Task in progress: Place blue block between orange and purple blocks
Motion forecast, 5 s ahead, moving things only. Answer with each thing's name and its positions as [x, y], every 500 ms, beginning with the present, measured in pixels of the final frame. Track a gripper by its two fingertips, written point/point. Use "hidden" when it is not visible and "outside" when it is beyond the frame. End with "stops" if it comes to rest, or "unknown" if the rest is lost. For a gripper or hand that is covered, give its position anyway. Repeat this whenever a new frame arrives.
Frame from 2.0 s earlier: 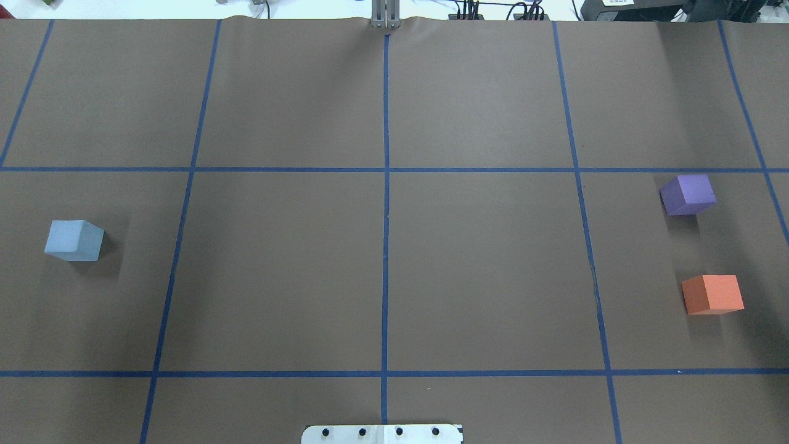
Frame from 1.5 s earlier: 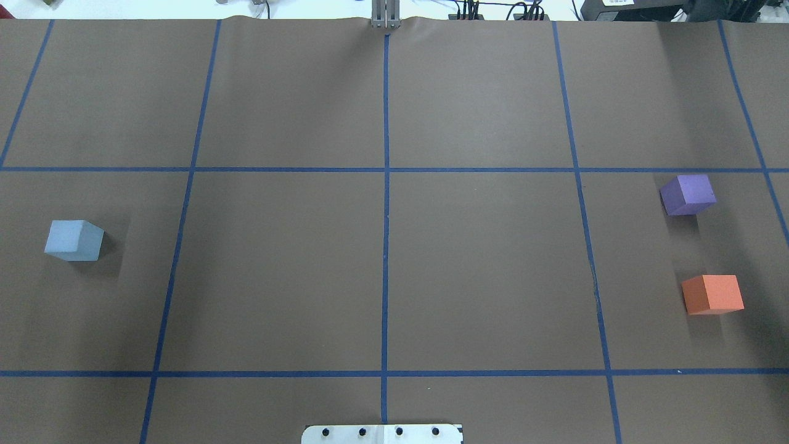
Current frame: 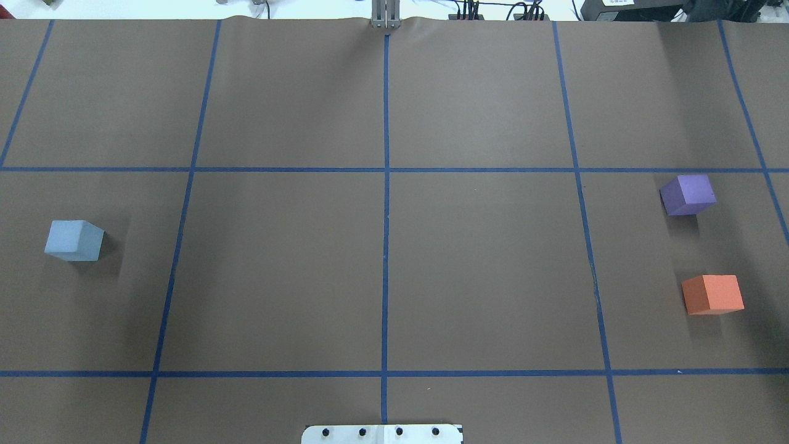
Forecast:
light blue block: [74, 241] [74, 241] [74, 241] [74, 241] [74, 241] [85, 235] [115, 218] [207, 208] [310, 220] [400, 233] [435, 243]
robot's left gripper: outside [18, 228]/[65, 229] [31, 242]/[79, 241] [42, 245]/[89, 244] [58, 247]/[103, 248] [62, 244]/[105, 245] [97, 227]/[124, 229] [201, 207]/[227, 207] [334, 220]/[361, 220] [400, 234]/[426, 235] [419, 248]/[446, 249]

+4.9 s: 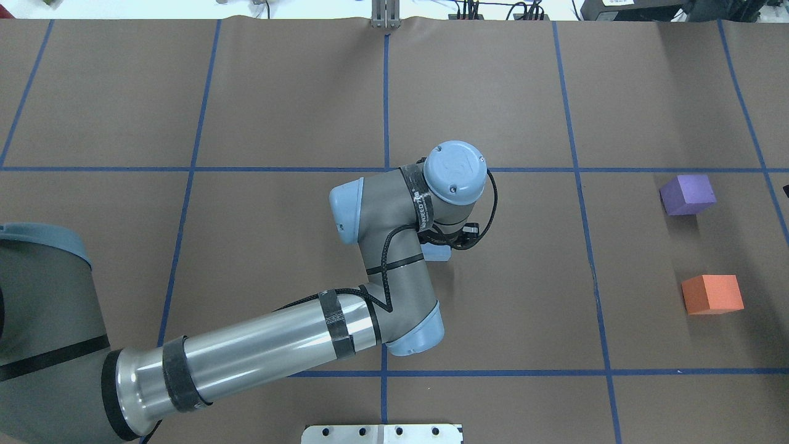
light blue block: [435, 243] [435, 244] [435, 244] [435, 244] [435, 244] [435, 244] [435, 244] [438, 243] [441, 242] [498, 212] [619, 194]
robot's left gripper: [418, 246]/[444, 247] [414, 243]/[454, 246] [409, 222]/[456, 225] [327, 213]/[376, 212] [252, 208]/[303, 204] [246, 210]/[297, 205] [246, 211]/[296, 206] [245, 213]/[295, 208] [246, 220]/[296, 213] stops
robot's right gripper: outside [784, 186]/outside [711, 176]/[750, 171] [574, 183]/[618, 185] [461, 225]/[507, 230] [426, 244]/[472, 250] [416, 237]/[460, 243] [415, 237]/[459, 241] [420, 238]/[460, 241] [456, 204]/[484, 208] [603, 178]/[631, 181]

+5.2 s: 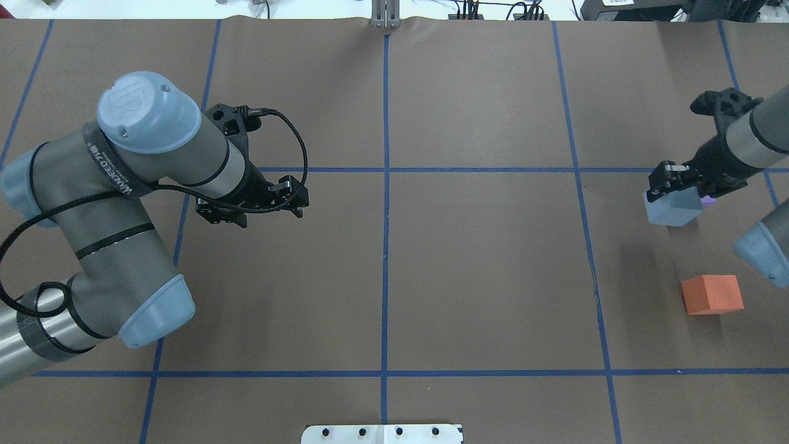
light blue block: [673, 206] [710, 233] [716, 240] [711, 242] [703, 246] [698, 244] stops
robot's right gripper: [645, 194]/[673, 197] [690, 226]/[719, 228] [695, 232]/[723, 234] [691, 235]/[719, 236] [683, 240]/[711, 240] [678, 237]/[705, 237] [676, 235]/[703, 236] [675, 234]/[702, 235] [671, 233]/[715, 233] [680, 229]/[724, 229] [716, 210]/[760, 213]

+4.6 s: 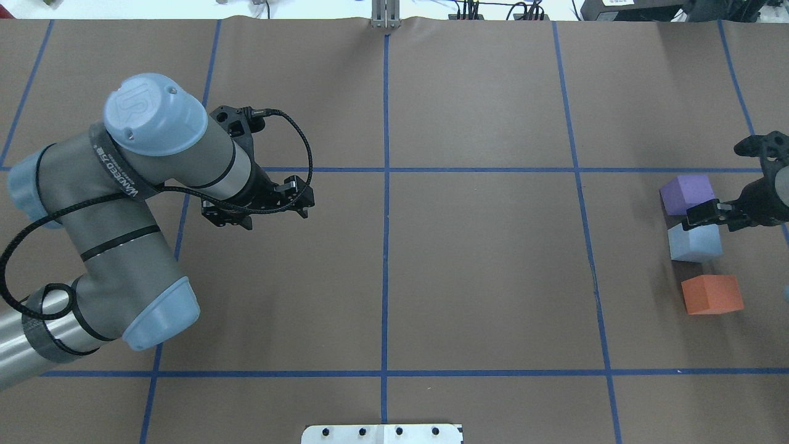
robot's left gripper: [253, 224]/[303, 214] [235, 211]/[286, 202] [134, 183]/[187, 185] outside/[3, 153] outside outside outside outside outside outside outside
robot's right gripper: [688, 224]/[731, 225] [734, 202]/[778, 205] outside outside outside outside outside outside outside outside outside

